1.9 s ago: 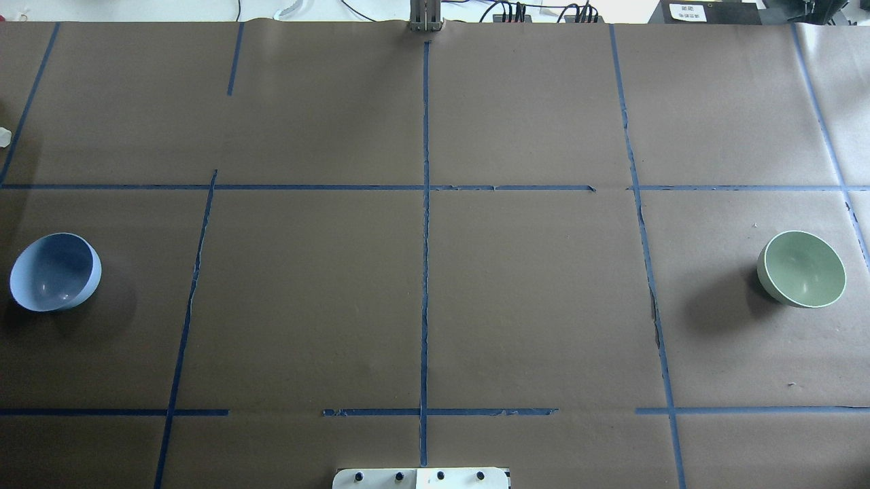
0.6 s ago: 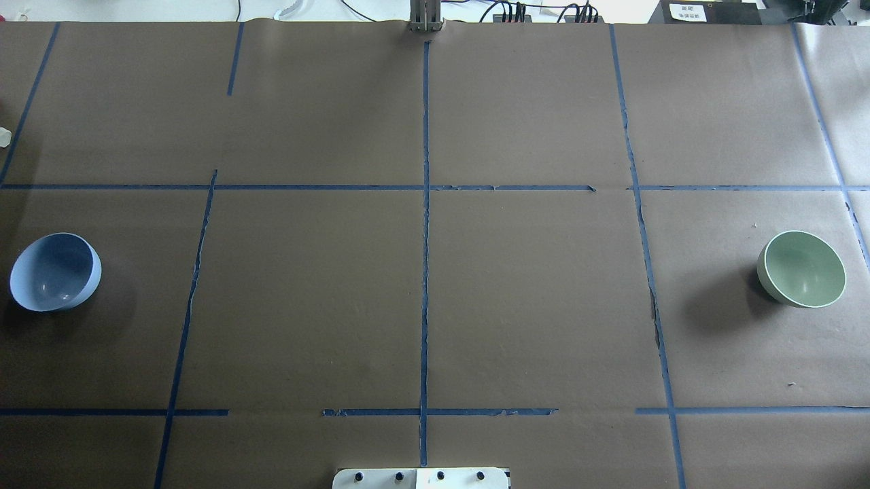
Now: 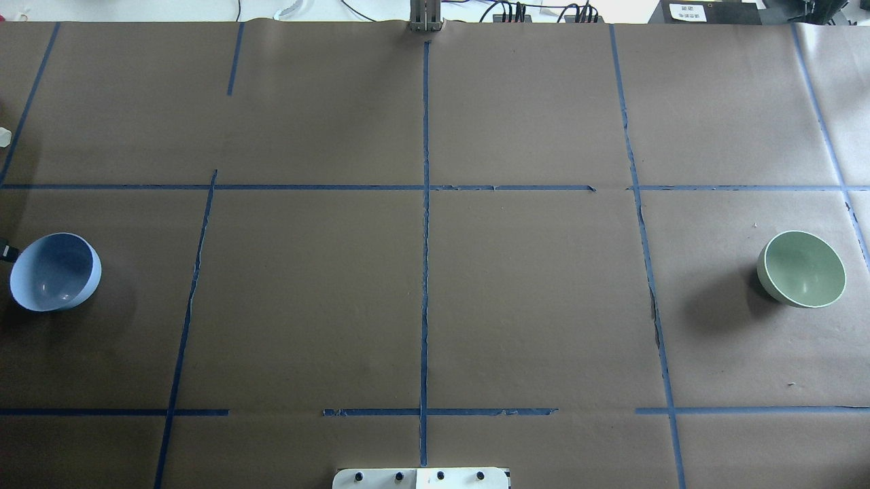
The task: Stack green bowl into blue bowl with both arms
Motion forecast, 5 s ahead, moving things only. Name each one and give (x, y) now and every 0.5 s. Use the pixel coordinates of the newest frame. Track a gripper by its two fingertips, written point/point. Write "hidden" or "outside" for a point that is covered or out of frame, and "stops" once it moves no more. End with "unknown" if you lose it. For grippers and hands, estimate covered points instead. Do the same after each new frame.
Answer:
blue bowl: (56, 272) (57, 272) (69, 275) (189, 266) (310, 256) (428, 247) (428, 252) stops
robot's left gripper: outside/(19, 255) (10, 277)/(46, 279) (36, 278)/(41, 278) (115, 234)/(118, 233) (312, 249)/(315, 248) (394, 265)/(396, 264) (395, 270)/(401, 268) (271, 210)/(324, 206) (14, 130)/(70, 145) outside outside
robot's right gripper: outside outside outside outside outside outside outside outside outside outside (851, 265)/outside

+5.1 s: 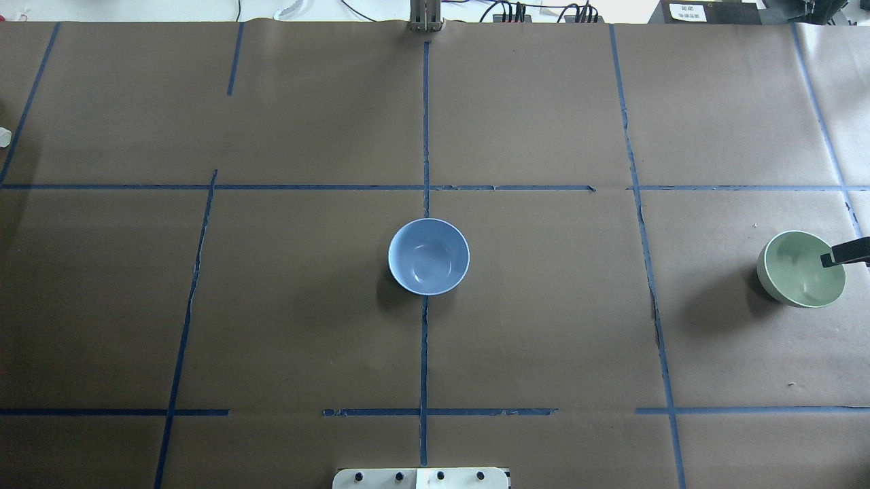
green bowl: (801, 269) (801, 269) (773, 251) (646, 225) (493, 197) (436, 233) (427, 249) stops
robot's right gripper: (842, 266)/outside (825, 267)/(852, 266) (821, 259)/(823, 259) (702, 215)/(704, 216) (531, 208)/(534, 209) (466, 255)/(468, 256) (470, 275)/(472, 276) (466, 238)/(500, 253) (583, 142)/(640, 156) (811, 115)/outside outside

